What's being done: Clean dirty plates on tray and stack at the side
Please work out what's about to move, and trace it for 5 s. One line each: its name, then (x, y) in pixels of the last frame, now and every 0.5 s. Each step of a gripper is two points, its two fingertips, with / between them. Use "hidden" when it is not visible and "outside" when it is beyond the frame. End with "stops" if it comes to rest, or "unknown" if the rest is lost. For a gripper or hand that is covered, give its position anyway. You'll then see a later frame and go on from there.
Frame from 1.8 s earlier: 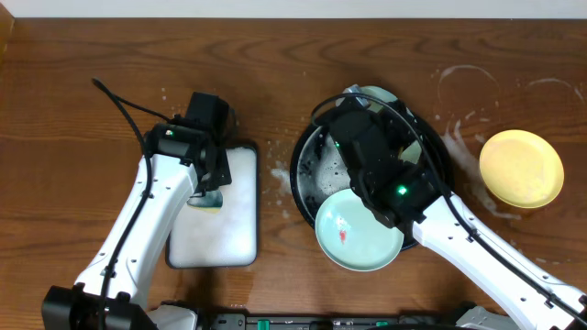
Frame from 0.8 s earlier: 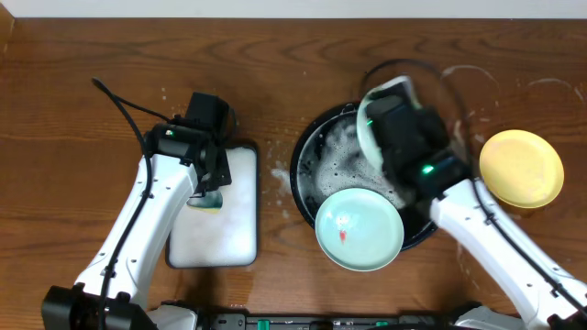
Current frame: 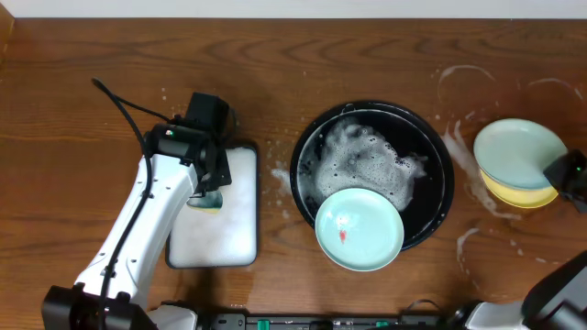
pale green plate: (520, 154) (523, 168) stops
pale green plate: (359, 229) (359, 229) (359, 229) (361, 221) (366, 200) (371, 180) stops
green and yellow sponge: (206, 190) (206, 190) (206, 190) (208, 190) (212, 190) (216, 190) (217, 193) stops
robot's left gripper: (202, 176)/(204, 176) (202, 176)/(204, 176) (202, 176)/(204, 176) (202, 176)/(204, 176) (202, 175)/(205, 175) (211, 180)/(213, 180) (215, 189)/(219, 188) (208, 190)/(222, 186) (215, 192)/(217, 191) (202, 183)/(225, 177) (215, 196)/(220, 195)
robot's right gripper: (560, 179)/(562, 181) (514, 129)/(532, 144) (390, 204)/(414, 203) (395, 219)/(395, 219) (412, 173)/(412, 173) (410, 179)/(410, 179) stops

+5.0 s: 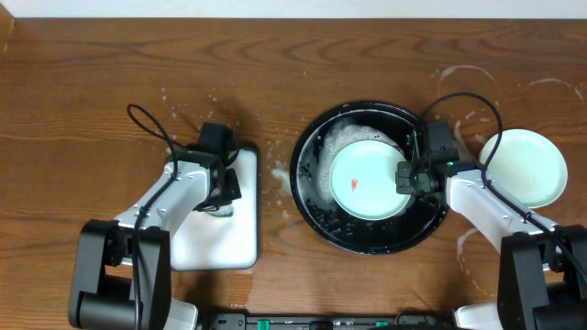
green and yellow sponge: (219, 195) (215, 184) (217, 182) (314, 148) (330, 164) (341, 174) (356, 169) (364, 177) (361, 163) (341, 154) (269, 168)
robot's left gripper: (215, 196)/(220, 195) (212, 182)/(215, 181) (218, 178)/(221, 177) (315, 144)/(318, 144) (367, 183)/(370, 182) (333, 172)/(336, 172) (360, 169)/(363, 168) (370, 187)/(373, 186) (342, 163)/(345, 163) (330, 147)/(333, 148) (286, 125)/(289, 125)

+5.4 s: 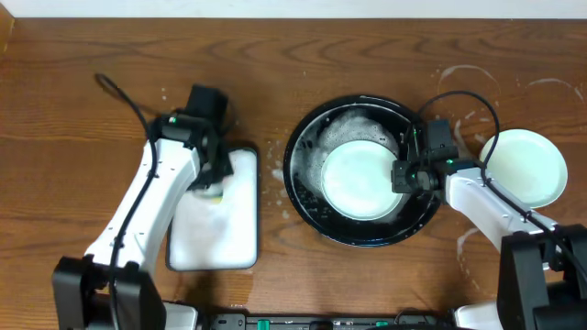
pale green plate: (362, 180) (369, 165) (387, 144) (386, 147) (387, 149) (392, 149) stops
green and yellow sponge: (211, 180) (205, 203) stops
robot's left gripper: (205, 175)/(209, 174) (186, 200)/(216, 190) stops
robot's right gripper: (402, 176)/(402, 176) (407, 149)/(407, 149) (416, 127)/(416, 127) (402, 131)/(402, 131) (400, 132)/(400, 132) (407, 132)/(407, 132) stops

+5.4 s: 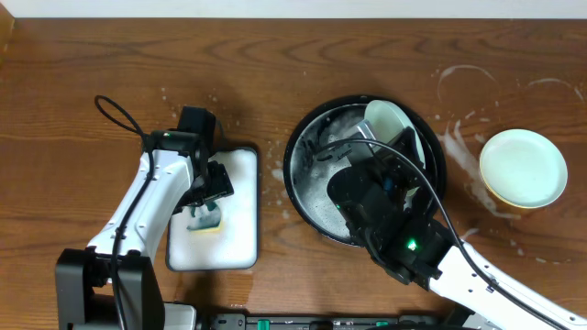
pale green plate: (395, 147) (397, 150) (397, 155) (441, 142) (509, 150) (528, 165) stops
robot's right gripper: (409, 131)/(409, 131) (411, 131)/(411, 131) (421, 140)/(421, 140) (477, 136)/(477, 136) (576, 168)/(576, 168) (563, 144)/(581, 165) (439, 135)/(472, 137) (396, 165)/(433, 151) (406, 199)/(454, 167) (399, 221)/(445, 195) (397, 206)/(443, 182)

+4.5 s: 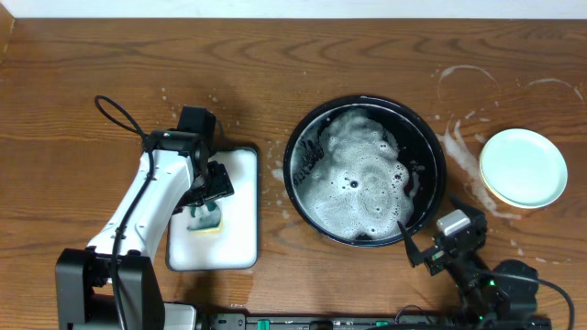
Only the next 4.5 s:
robot's left gripper: (184, 201)/(219, 190) (184, 201)/(219, 190) (184, 201)/(219, 190) (183, 200)/(218, 188) (151, 163)/(190, 146) (150, 195)/(185, 181) (155, 194)/(188, 182) stops
robot's right gripper: (399, 221)/(445, 195) (397, 206)/(443, 182) stops

